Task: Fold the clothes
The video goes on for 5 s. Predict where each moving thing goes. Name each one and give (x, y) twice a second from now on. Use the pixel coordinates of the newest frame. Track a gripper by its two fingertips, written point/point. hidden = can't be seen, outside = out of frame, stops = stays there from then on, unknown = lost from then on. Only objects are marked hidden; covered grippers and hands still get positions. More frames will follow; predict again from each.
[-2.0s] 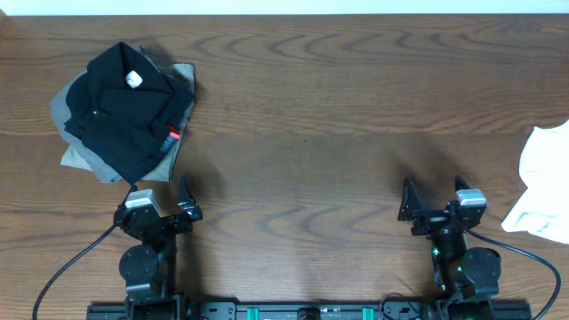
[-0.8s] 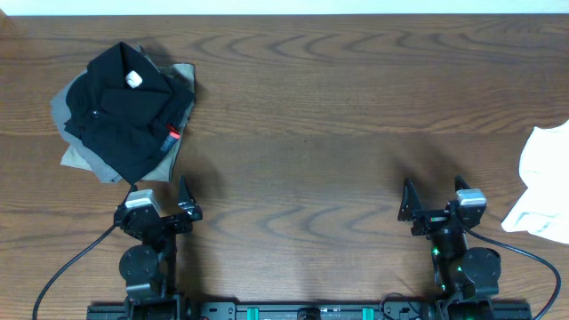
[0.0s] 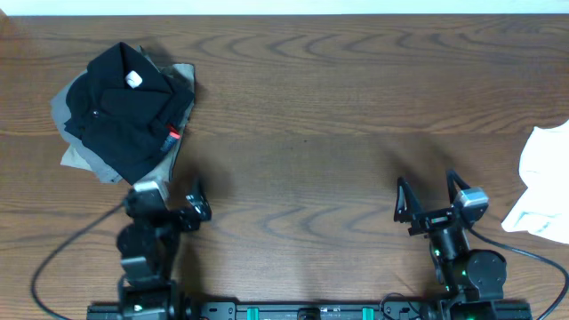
white T-shirt with robot print: (546, 185) (546, 185) (546, 185) (546, 185) (543, 188) (540, 192) (504, 182) (444, 162) (432, 156) stops
robot's left gripper: (157, 185)/(198, 178) (144, 141)/(188, 130) (167, 135)/(208, 130) (173, 143)/(213, 139) (173, 143)/(213, 139) (173, 143)/(213, 139) (170, 131)/(210, 127) (177, 138)/(216, 135) (259, 155)/(292, 161) (297, 153)/(320, 159) (317, 156)/(331, 159)
robot's right gripper: (400, 177)/(444, 170) (403, 118)/(452, 114) (381, 110)/(420, 109) (503, 126)/(535, 157) (507, 157)/(536, 182) (526, 173)/(526, 173) (470, 99)/(470, 99) (327, 104)/(347, 102) (371, 93)/(405, 99) (386, 95)/(418, 104) (386, 100)/(417, 109)

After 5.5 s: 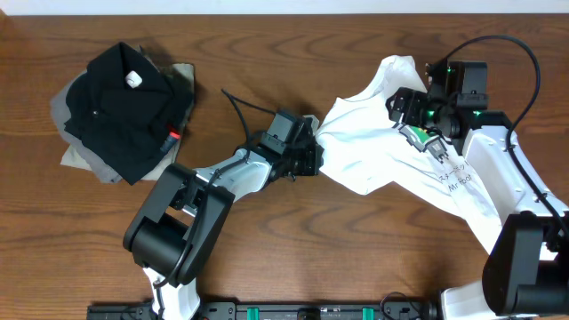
white T-shirt with robot print: (432, 156) (398, 159) (364, 162) (330, 164) (335, 147) (340, 129) (340, 120) (336, 116) (341, 116) (341, 113) (338, 118)
robot's left gripper: (322, 161)/(323, 161) (245, 142)/(246, 141) (204, 139)/(205, 139) (201, 138)/(202, 138) (200, 138)/(201, 138) (200, 138)/(201, 138) (200, 137)/(201, 137) (200, 136)/(200, 135) (195, 135)/(196, 135) (196, 130)/(196, 130) (203, 141)/(204, 140)
robot's right gripper: (388, 102)/(419, 112) (426, 114)/(457, 130) (408, 146)/(437, 157) (390, 177)/(392, 177) (439, 99)/(439, 99) (434, 116)/(463, 124) (423, 165)/(443, 177) (457, 111)/(457, 111) (483, 90)/(483, 90) (464, 94)/(465, 95) (446, 106)/(461, 118)

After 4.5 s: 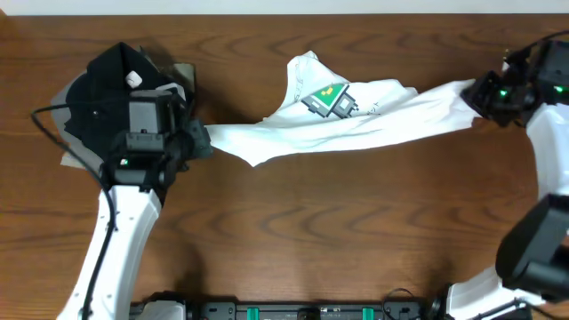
robot's left gripper: (196, 130)/(197, 130) (203, 141)/(204, 140) (203, 140)/(204, 139) (203, 140)/(204, 139) (203, 137)/(204, 136) (202, 137)/(204, 136) (202, 137)/(204, 137) (202, 137)/(204, 137) (204, 143)/(211, 141) (230, 160)/(253, 163) (249, 178)/(268, 185)
robot's right gripper: (460, 93)/(463, 95) (448, 109)/(462, 121) (454, 115)/(461, 119) (444, 76)/(444, 76) (443, 90)/(457, 100) (439, 94)/(452, 102) (437, 120)/(451, 131) (448, 124)/(454, 127) (444, 120)/(444, 120) (448, 106)/(459, 112) (441, 108)/(454, 115)

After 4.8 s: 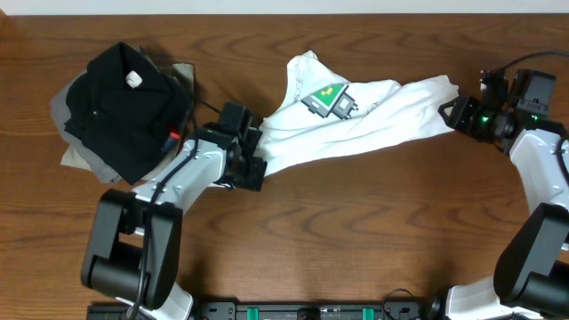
white T-shirt with robot print: (335, 119) (336, 119) (337, 119) (338, 119) (336, 123) (332, 129) (322, 129) (312, 130) (306, 135) (300, 140) (300, 153)
robot's left gripper: (241, 176)/(262, 181) (252, 185)/(269, 194) (260, 177)/(271, 185) (266, 173)/(275, 181) (264, 183)/(264, 184) (255, 151)/(256, 152) (252, 143)/(253, 144) (251, 114)/(252, 115) (252, 102)/(253, 102) (238, 99)/(239, 99) (226, 102)/(237, 106)
robot's right gripper: (440, 108)/(452, 115) (442, 108)/(456, 116) (442, 108)/(457, 115) (443, 108)/(457, 115) (445, 112)/(459, 119) (430, 136)/(445, 145) (385, 146)/(406, 153) (382, 141)/(402, 150) (388, 140)/(388, 140) (393, 121)/(393, 121) (432, 84)/(432, 84)

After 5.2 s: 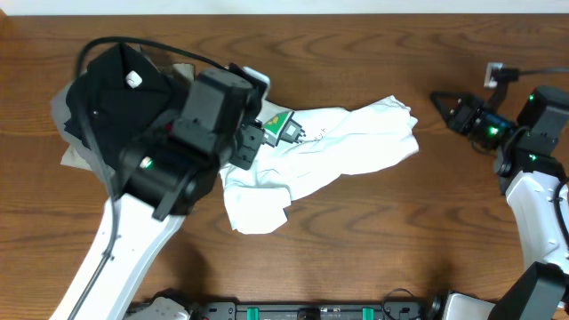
white T-shirt with robot print: (302, 153) (302, 153) (302, 153) (302, 153) (302, 153) (302, 153) (304, 153) (318, 155) (332, 160) stops
robot's left gripper: (233, 115)/(250, 123) (240, 132)/(264, 144) (250, 146)/(275, 158) (252, 147)/(280, 161) (261, 181)/(289, 194) (267, 191)/(295, 205) (267, 191)/(295, 205) (267, 191)/(295, 205) (266, 192)/(296, 207) (285, 202)/(309, 228) (284, 218)/(285, 220)
robot's right gripper: (430, 97)/(431, 97) (402, 138)/(418, 146) (399, 133)/(399, 133) (419, 103)/(432, 106) (401, 137)/(422, 148) (392, 149)/(408, 158) (393, 145)/(393, 145) (450, 119)/(450, 119) (441, 111)/(441, 111) (422, 114)/(426, 116) (415, 110)/(433, 118)

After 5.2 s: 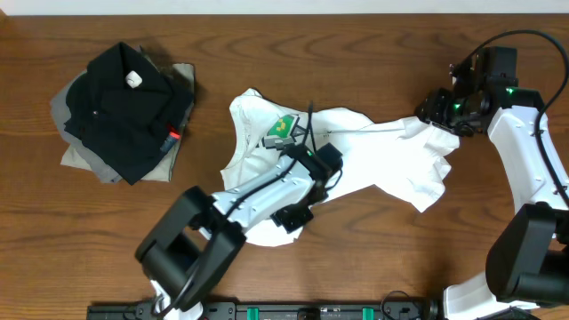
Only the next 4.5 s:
robot's left gripper: (279, 219)/(279, 219) (238, 173)/(240, 173) (231, 170)/(232, 170) (219, 166)/(220, 167) (219, 165)/(220, 165) (219, 165)/(220, 165) (219, 165)/(220, 165) (219, 164)/(220, 164) (220, 163)/(221, 163) (221, 160)/(222, 160)
robot's right gripper: (416, 110)/(433, 118) (417, 111)/(432, 118) (413, 126)/(432, 134) (400, 132)/(421, 140) (385, 129)/(402, 134) (397, 122)/(399, 122) (430, 144)/(430, 144) (423, 130)/(424, 131) (407, 123)/(427, 129) (419, 137)/(435, 142)

